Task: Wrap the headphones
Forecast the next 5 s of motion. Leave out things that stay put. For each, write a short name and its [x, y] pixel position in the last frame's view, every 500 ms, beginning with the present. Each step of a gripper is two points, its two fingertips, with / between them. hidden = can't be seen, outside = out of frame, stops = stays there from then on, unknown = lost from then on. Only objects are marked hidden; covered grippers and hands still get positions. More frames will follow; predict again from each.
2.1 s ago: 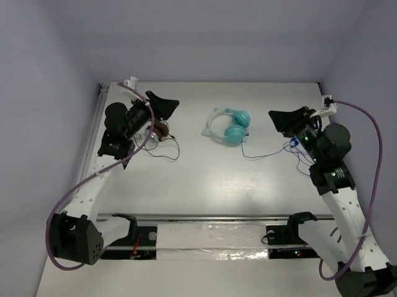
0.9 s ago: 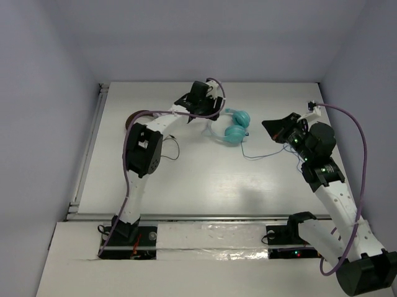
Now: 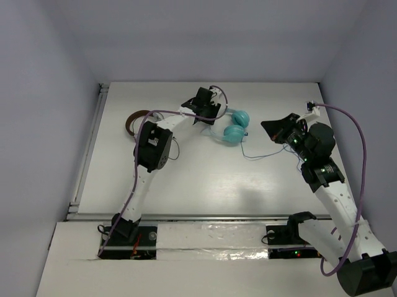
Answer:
teal cat-ear headphones with blue cable: [229, 127] [228, 121] [227, 112] [209, 77] [207, 73] [203, 60] [197, 56] [198, 53] [200, 53] [201, 53] [207, 60]
robot's left gripper: [208, 120]/[214, 123] [213, 120]/[215, 121] [207, 107]/[210, 108] [183, 72]/[186, 72] [185, 74]/[188, 75] [174, 52]/[177, 52] [170, 49]/[173, 49] [172, 45]/[175, 45] [175, 47]/[177, 47] [176, 47]/[178, 47] [179, 62]/[182, 61]
robot's right gripper: [262, 122]/[262, 122] [261, 123]/[261, 123] [252, 126]/[253, 127] [243, 123]/[254, 122] [240, 119]/[253, 116] [239, 119]/[249, 117] [238, 120]/[247, 117] [242, 133]/[243, 133] [231, 138]/[240, 137] [224, 140]/[230, 139] [221, 149]/[221, 149]

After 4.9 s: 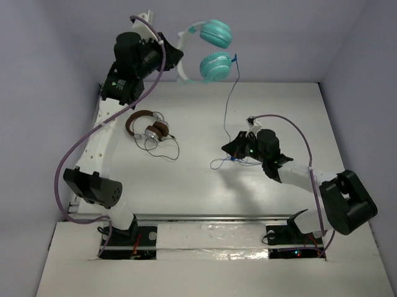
teal cat-ear headphones with blue cable: [208, 53] [206, 107] [217, 133] [221, 142] [218, 152] [220, 155] [226, 158] [228, 157] [227, 152] [225, 141] [228, 116]
robot's left gripper: [179, 53]/[182, 52] [183, 106]/[185, 106] [197, 132]/[199, 132] [203, 129]/[205, 130] [195, 138]/[198, 139] [201, 140]/[203, 141] [210, 145]/[212, 146] [211, 139]/[213, 140] [210, 136]/[212, 138] [208, 125]/[210, 126] [205, 96]/[208, 97]
robot's right gripper: [221, 148]/[221, 148] [212, 150]/[212, 150] [225, 142]/[225, 142] [238, 137]/[238, 137] [242, 129]/[242, 129] [248, 126]/[248, 126] [241, 121]/[241, 121] [247, 126]/[247, 126] [245, 121]/[246, 121] [233, 130]/[236, 129] [227, 138]/[231, 137]

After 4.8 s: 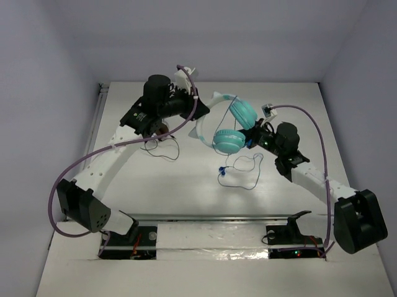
teal cat-ear headphones with blue cable: [228, 124] [229, 102] [227, 83] [211, 55] [195, 69] [198, 97] [201, 147] [209, 164] [213, 169] [212, 167] [210, 165]
robot's left gripper: [207, 109]/[209, 110] [205, 88]/[207, 89] [201, 69]/[204, 70] [182, 49]/[184, 49] [166, 76]/[169, 75] [169, 99]/[172, 99] [178, 140]/[181, 141] [187, 152]/[189, 154] [195, 153]/[197, 155] [191, 151]/[193, 153] [187, 150]/[189, 151]
robot's right gripper: [228, 134]/[233, 132] [223, 140]/[228, 139] [214, 147]/[218, 146] [209, 155]/[209, 155] [217, 164]/[217, 164] [220, 153]/[220, 153] [221, 139]/[221, 139] [220, 138]/[220, 138] [228, 124]/[228, 124] [239, 129]/[239, 129] [243, 133]/[243, 133]

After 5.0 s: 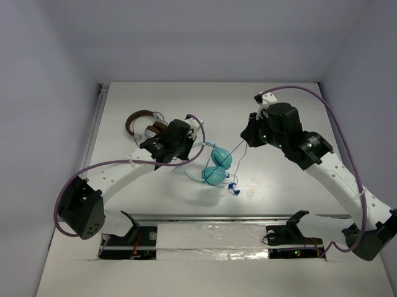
teal cat-ear headphones with blue cable: [210, 165] [218, 172] [218, 164] [225, 156] [225, 137] [226, 117] [228, 100] [226, 95] [219, 87] [211, 80] [207, 79]
robot's left gripper: [187, 150]/[190, 151] [198, 157]/[200, 158] [198, 148]/[200, 149] [206, 145]/[208, 147] [202, 121]/[204, 123] [201, 103]/[203, 103] [203, 86]/[205, 87] [203, 85]/[205, 86] [188, 73]/[190, 73] [182, 68]/[184, 68] [182, 71]/[184, 71]
robot's right gripper: [243, 133]/[243, 133] [235, 126]/[235, 126] [241, 128]/[241, 128] [239, 126]/[243, 126] [244, 129]/[254, 131] [245, 131]/[245, 131] [226, 142]/[236, 141] [217, 140]/[225, 138] [231, 94]/[231, 94] [229, 134]/[229, 134] [221, 149]/[227, 148]

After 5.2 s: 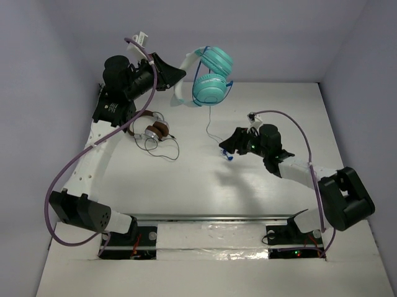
teal cat-ear headphones with blue cable: [206, 78] [206, 75] [206, 71] [206, 71] [206, 71] [203, 54] [194, 57] [188, 79] [209, 106] [227, 131] [229, 149]
robot's left gripper: [183, 72]/[185, 71] [183, 65]/[185, 65] [182, 60]/[184, 60] [182, 60]/[184, 60] [182, 60]/[184, 60] [177, 52]/[179, 51] [160, 58]/[163, 57] [157, 80]/[160, 80] [187, 100]/[190, 100] [203, 123]/[206, 124] [206, 138]/[209, 138]
robot's right gripper: [219, 144]/[227, 144] [218, 144]/[229, 144] [225, 146]/[234, 147] [219, 148]/[229, 148] [217, 145]/[225, 146] [215, 157]/[215, 157] [212, 168]/[212, 168] [218, 147]/[218, 147] [230, 126]/[230, 126] [238, 106]/[238, 106] [252, 90]/[252, 90]

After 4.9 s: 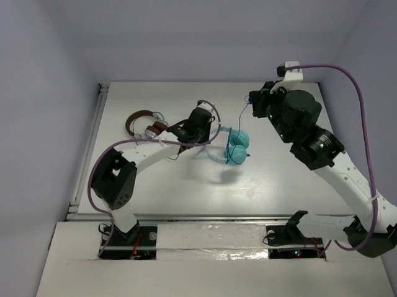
teal cat-ear headphones with blue cable: [229, 147] [233, 164] [233, 161] [226, 140] [230, 121] [231, 118] [230, 116] [225, 107] [228, 111] [232, 105] [236, 121]
robot's left gripper: [205, 137]/[208, 137] [212, 149]/[214, 150] [217, 145]/[219, 146] [209, 126]/[211, 127] [211, 111]/[213, 111] [210, 112]/[212, 111] [206, 110]/[208, 109] [199, 106]/[201, 105] [200, 108]/[203, 107] [206, 90]/[209, 91] [206, 102]/[209, 102]
robot's right gripper: [252, 91]/[252, 91] [252, 91]/[252, 91] [258, 110]/[258, 110] [252, 122]/[252, 122] [239, 137]/[239, 137] [227, 143]/[227, 143] [225, 147]/[225, 147] [223, 150]/[223, 150] [227, 150]/[227, 150] [229, 153]/[234, 152] [226, 135]/[236, 131]

